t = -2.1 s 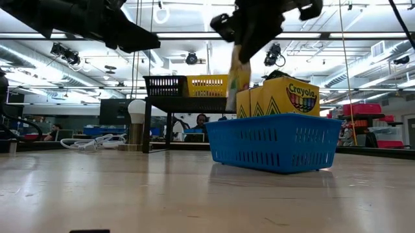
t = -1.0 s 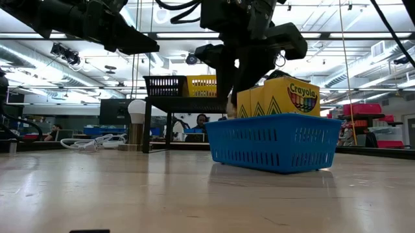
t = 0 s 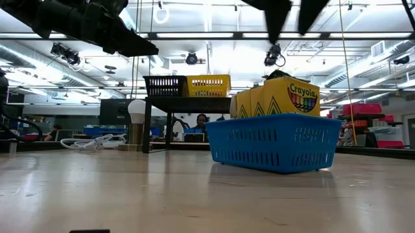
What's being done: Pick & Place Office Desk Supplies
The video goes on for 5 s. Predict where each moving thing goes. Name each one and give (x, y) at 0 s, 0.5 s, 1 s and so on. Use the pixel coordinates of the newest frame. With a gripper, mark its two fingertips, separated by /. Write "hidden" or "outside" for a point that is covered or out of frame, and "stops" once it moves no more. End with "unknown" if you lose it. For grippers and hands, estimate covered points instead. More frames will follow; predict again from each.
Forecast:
pale yellow supply pack: (243, 126) (239, 126) (235, 127) (232, 127) (227, 127) (222, 127) (230, 125) (240, 99) (251, 66) hidden hidden
blue plastic basket: (274, 142) (268, 142) (262, 142) (259, 142) (252, 142) (247, 142) (257, 142) (264, 113) (270, 75) (266, 60) (260, 71)
yellow Crayola crayon box: (291, 118) (284, 119) (277, 119) (271, 120) (259, 120) (249, 121) (259, 120) (262, 92) (265, 58) (261, 44) (255, 58)
yellow Crayola crayon box: (276, 122) (270, 122) (263, 123) (259, 123) (248, 123) (240, 125) (249, 123) (255, 95) (261, 61) hidden hidden
yellow Crayola crayon box: (261, 124) (256, 124) (250, 125) (246, 125) (238, 125) (231, 126) (240, 124) (248, 97) (256, 64) hidden hidden
robot's right gripper: (291, 37)/(266, 43) (363, 81)/(318, 83) (342, 128)/(305, 118) (324, 126)/(292, 115) (303, 133)/(274, 124) (282, 158)/(261, 148) (270, 148)/(270, 147) (294, 118)/(294, 117) (279, 68)/(278, 68) (267, 55)/(267, 55) (256, 59)/(256, 59)

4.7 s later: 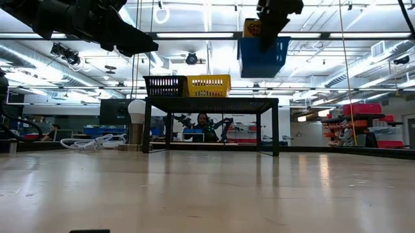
blue plastic basket: (263, 57) (258, 80) (254, 87) stops
yellow Crayola crayon box: (258, 41) (254, 69) (251, 77) stops
robot's left gripper: (158, 47)/(152, 40) (158, 46)/(152, 40) (158, 46)/(152, 40) (158, 46)/(152, 40) (158, 46)/(152, 40) (158, 45)/(151, 39) (139, 29)/(117, 12) outside (135, 16)/(127, 4) (144, 25)/(137, 14) (145, 27)/(139, 16)
robot's right gripper: (263, 50)/(263, 50) (257, 71)/(257, 71) (254, 84)/(254, 84) (252, 84)/(251, 83) (252, 83)/(250, 82) (236, 50)/(236, 49) outside outside outside (414, 11)/(364, 28) (404, 20)/(364, 34)

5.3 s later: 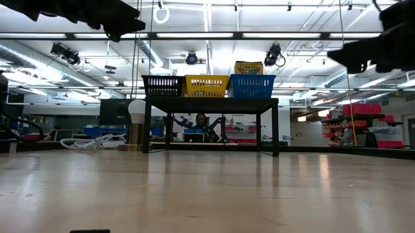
robot's left gripper: (146, 26)/(139, 15) (143, 22)/(137, 10) (110, 38)/(102, 24) (113, 61)/(104, 50) (100, 49)/(82, 39) (90, 42)/(68, 31) (94, 45)/(74, 34) stops
robot's right gripper: (349, 45)/(332, 52) (332, 61)/(320, 67) (332, 61)/(320, 68) (331, 64)/(319, 72) (328, 75)/(318, 81) stops

